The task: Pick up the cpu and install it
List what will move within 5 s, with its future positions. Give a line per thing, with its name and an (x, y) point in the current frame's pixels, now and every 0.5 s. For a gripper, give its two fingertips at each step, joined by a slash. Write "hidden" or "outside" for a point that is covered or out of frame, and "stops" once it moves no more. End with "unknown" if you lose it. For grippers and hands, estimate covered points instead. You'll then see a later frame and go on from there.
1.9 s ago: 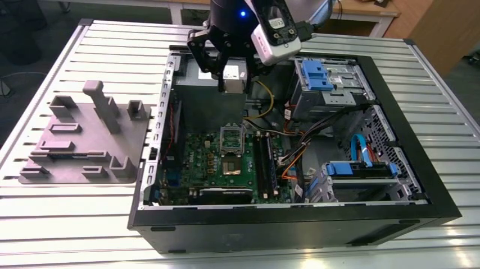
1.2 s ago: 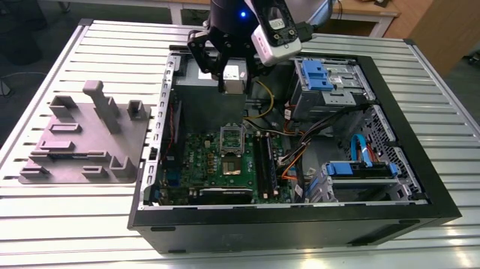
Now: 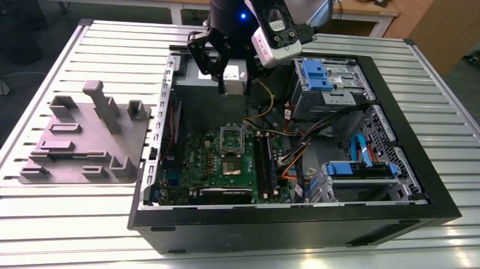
square silver CPU: (234, 88) (234, 88) (234, 88) (236, 90) (237, 95) (237, 101) (237, 106) (236, 112) (236, 116) (236, 120) (236, 124)
gripper: (246, 93)/(224, 93) (247, 93)/(224, 93) (247, 93)/(224, 93) (248, 95)/(225, 95) (250, 100)/(228, 100) (250, 106)/(228, 106) (250, 110)/(228, 110) (250, 117)/(228, 117) (249, 120)/(228, 121) (249, 124)/(228, 124) (248, 127)/(228, 127)

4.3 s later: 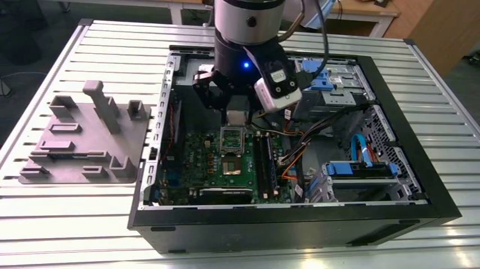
square silver CPU: (236, 118) (236, 122) (235, 126) (235, 130) (235, 133) (234, 136) (234, 139) stops
gripper: (249, 122)/(228, 122) (249, 125)/(228, 126) (248, 129)/(228, 129) (248, 133)/(228, 134) (247, 138)/(227, 138) (248, 142)/(228, 142) (247, 145)/(228, 145) stops

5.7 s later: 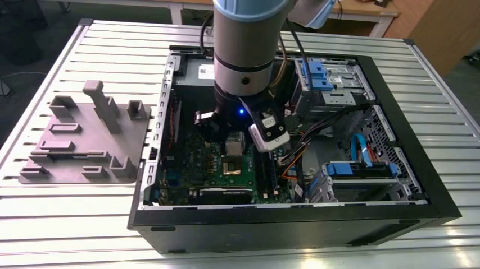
square silver CPU: (233, 149) (233, 151) (233, 154) (233, 155) (233, 157) (233, 158) (233, 160) stops
gripper: (247, 153)/(228, 153) (247, 155)/(228, 156) (246, 158)/(227, 159) (246, 160)/(227, 161) (246, 160)/(227, 161) (246, 162)/(228, 162) (246, 164)/(227, 165) (245, 166)/(227, 167) stops

